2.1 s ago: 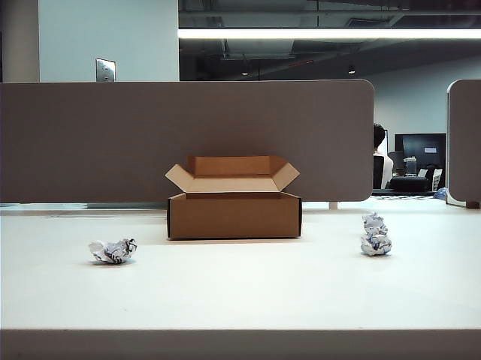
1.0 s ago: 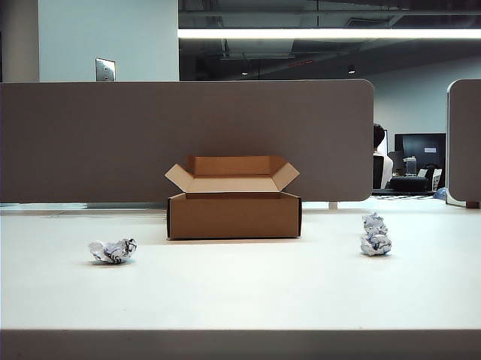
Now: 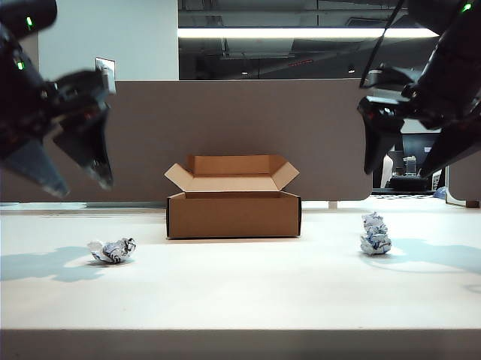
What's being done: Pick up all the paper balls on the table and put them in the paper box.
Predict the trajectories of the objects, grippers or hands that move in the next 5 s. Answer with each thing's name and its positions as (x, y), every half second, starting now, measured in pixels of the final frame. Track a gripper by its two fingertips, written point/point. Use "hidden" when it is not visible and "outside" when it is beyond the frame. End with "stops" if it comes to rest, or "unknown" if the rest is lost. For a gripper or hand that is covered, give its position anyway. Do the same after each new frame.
robot's left gripper: (66, 193)/(109, 187) (84, 223)/(136, 214) (82, 249)/(134, 242) (90, 244)/(142, 234) (86, 256)/(138, 246) (87, 255)/(139, 246) (99, 250)/(138, 242) (87, 262)/(130, 253) (97, 251)/(137, 243) (90, 255)/(128, 251) (95, 258)/(115, 256)
robot's right gripper: (366, 172)/(420, 176) (363, 195)/(418, 199) (363, 202)/(418, 206) (354, 223)/(410, 228) (341, 240)/(397, 244) (348, 244)/(399, 247) (355, 250)/(392, 252) (358, 251)/(390, 252) (359, 251)/(388, 252) (359, 251)/(388, 252) (367, 251)/(379, 252)

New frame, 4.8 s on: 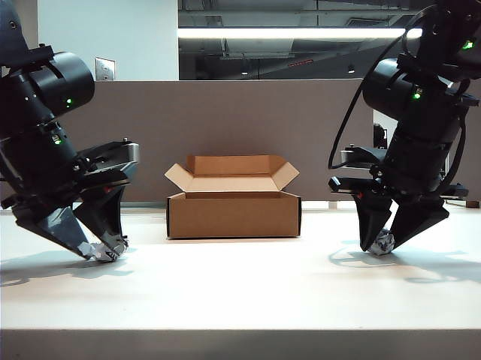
paper ball with black print: (106, 250) (112, 247) (122, 243) (119, 244) (118, 244) (118, 244) (118, 244) (121, 238) (160, 193) (181, 184) hidden
paper ball with blue print: (381, 242) (380, 244) (378, 244) (308, 173) (255, 168) hidden hidden hidden hidden hidden hidden
robot's left gripper: (91, 258)/(122, 254) (98, 258)/(112, 257) (113, 231)/(125, 230) (147, 156)/(157, 153) (120, 177)/(151, 172) (110, 223)/(146, 219) (103, 245)/(140, 241) (122, 249)/(128, 248) (180, 127)/(184, 127) (178, 162)/(206, 156) (174, 148)/(203, 144)
robot's right gripper: (361, 251)/(385, 252) (369, 251)/(377, 252) (366, 248)/(374, 249) (324, 196)/(330, 197) (243, 153)/(273, 164) (257, 160)/(296, 168) (264, 170)/(304, 176) (273, 177)/(312, 182) (304, 176)/(345, 176) (342, 203)/(382, 197) (361, 212)/(402, 206)

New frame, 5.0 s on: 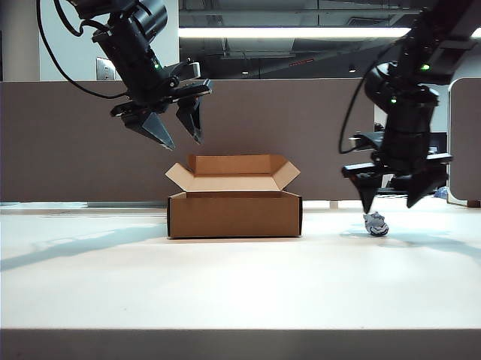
paper ball with blue print: (376, 224) (381, 226) (389, 226) (344, 170) hidden hidden hidden hidden hidden hidden hidden
robot's left gripper: (174, 148)/(203, 144) (173, 151)/(201, 146) (173, 153)/(201, 148) (171, 136)/(199, 131) (165, 93)/(192, 86) (158, 49)/(162, 48) outside outside outside outside outside
robot's right gripper: (364, 213)/(406, 207) (365, 222)/(409, 222) (385, 227)/(396, 227) (352, 179)/(356, 180) (248, 134)/(271, 152) (274, 73)/(289, 84) outside outside outside outside outside

